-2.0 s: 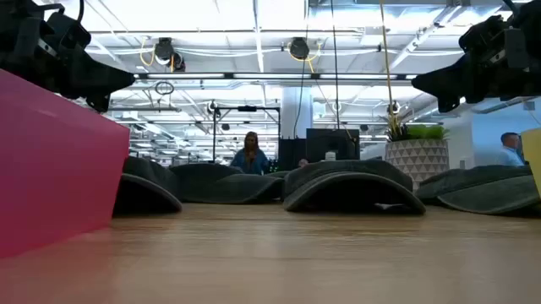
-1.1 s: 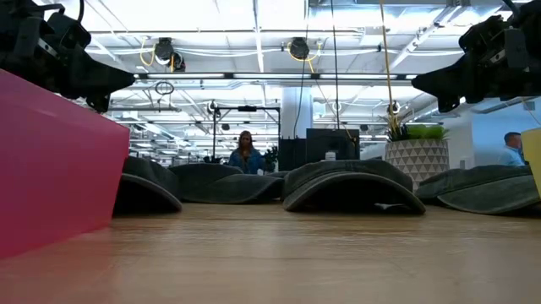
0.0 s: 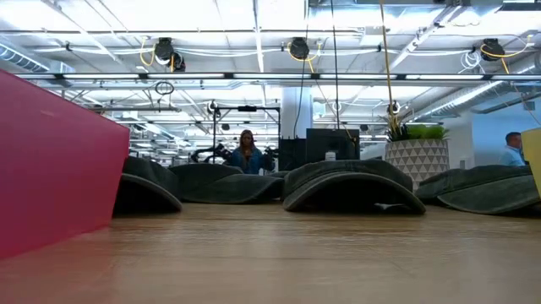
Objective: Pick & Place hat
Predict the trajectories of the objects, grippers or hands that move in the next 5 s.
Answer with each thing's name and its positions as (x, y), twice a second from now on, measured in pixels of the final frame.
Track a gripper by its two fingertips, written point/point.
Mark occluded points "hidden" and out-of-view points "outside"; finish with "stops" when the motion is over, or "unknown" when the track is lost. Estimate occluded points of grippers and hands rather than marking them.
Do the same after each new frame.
dark grey visor hat: (353, 187) (353, 187) (353, 187) (353, 187) (353, 187) (353, 187) (353, 187) (350, 167) (347, 147) (389, 105) (420, 42)
robot's left gripper: outside outside outside (217, 22)/(216, 21) outside outside outside outside outside outside outside
robot's right gripper: outside outside (369, 2)/(369, 3) (359, 57)/(356, 64) (346, 93)/(342, 99) (351, 144)/(348, 148) (354, 168)/(352, 170) (353, 169)/(353, 169) (352, 124)/(352, 124) (388, 82)/(388, 82) (418, 22)/(418, 22)

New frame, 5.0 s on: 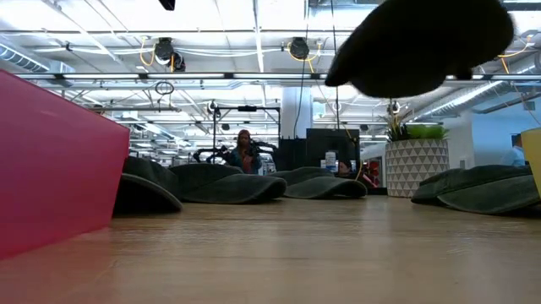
dark grey visor hat: (420, 42) (511, 52) hidden hidden hidden hidden hidden hidden hidden hidden hidden
robot's right gripper: (418, 22)/(418, 22) (519, 22)/(519, 22) outside outside outside outside outside outside outside outside outside

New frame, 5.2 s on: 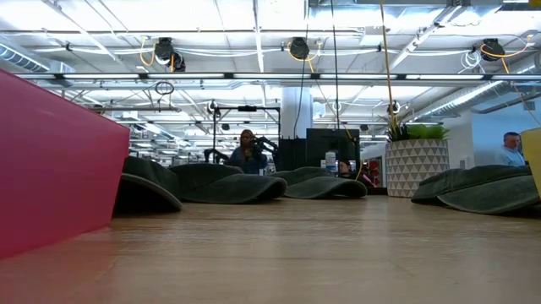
robot's right gripper: outside outside outside outside outside outside outside (383, 57)/(381, 64) (442, 123)/(439, 125) (528, 136)/(521, 138) (528, 167)/(520, 168)

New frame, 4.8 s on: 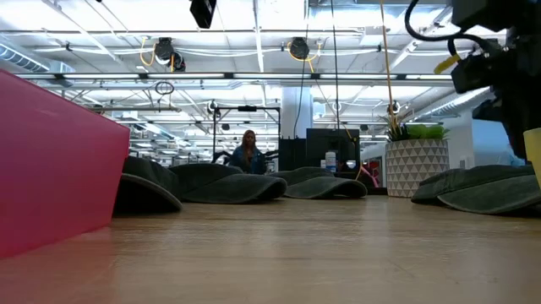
dark grey visor hat: (487, 190) (487, 191) (487, 193) (489, 185) (408, 117) (325, 144) (287, 170) (289, 182) stops
robot's left gripper: outside outside outside outside outside outside outside outside outside (269, 31)/(268, 28) (296, 88)/(299, 81)
robot's right gripper: (527, 158)/(520, 160) outside/(526, 168) outside (527, 176)/(526, 176) (421, 106)/(420, 106) (340, 134)/(340, 134) (308, 163)/(308, 163) (298, 109)/(295, 112) (347, 66)/(347, 69) (360, 66)/(359, 67) (382, 26)/(380, 28)

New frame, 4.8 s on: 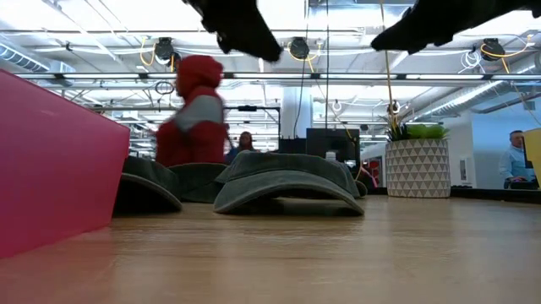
dark grey visor hat: (289, 182) (289, 182) (289, 182) (290, 183) (290, 184) (289, 163) (290, 111) (237, 82) (176, 36) (109, 9) (68, 19)
robot's left gripper: (281, 59)/(282, 55) (297, 122)/(300, 118) (297, 149)/(299, 145) (290, 170)/(292, 169) (293, 170)/(294, 169) (294, 165)/(294, 165) (306, 94)/(307, 93) (263, 70)/(263, 70) outside outside outside
robot's right gripper: (372, 44)/(371, 46) (390, 21)/(387, 24) (392, 29)/(390, 31) (392, 29)/(390, 31) (393, 31)/(391, 33) (398, 31)/(395, 32) (404, 35)/(401, 37) (406, 41)/(404, 43) (401, 26)/(399, 28) (398, 15)/(396, 17) (399, 28)/(396, 31)

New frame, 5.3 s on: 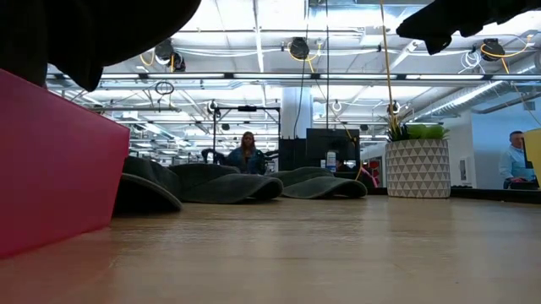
dark grey visor hat: (68, 24) (19, 17) (31, 53) (28, 83) (11, 93) hidden hidden hidden hidden hidden hidden
robot's left gripper: outside outside outside outside outside outside outside outside/(9, 20) (29, 95)/(39, 96) (7, 92)/(15, 92) outside

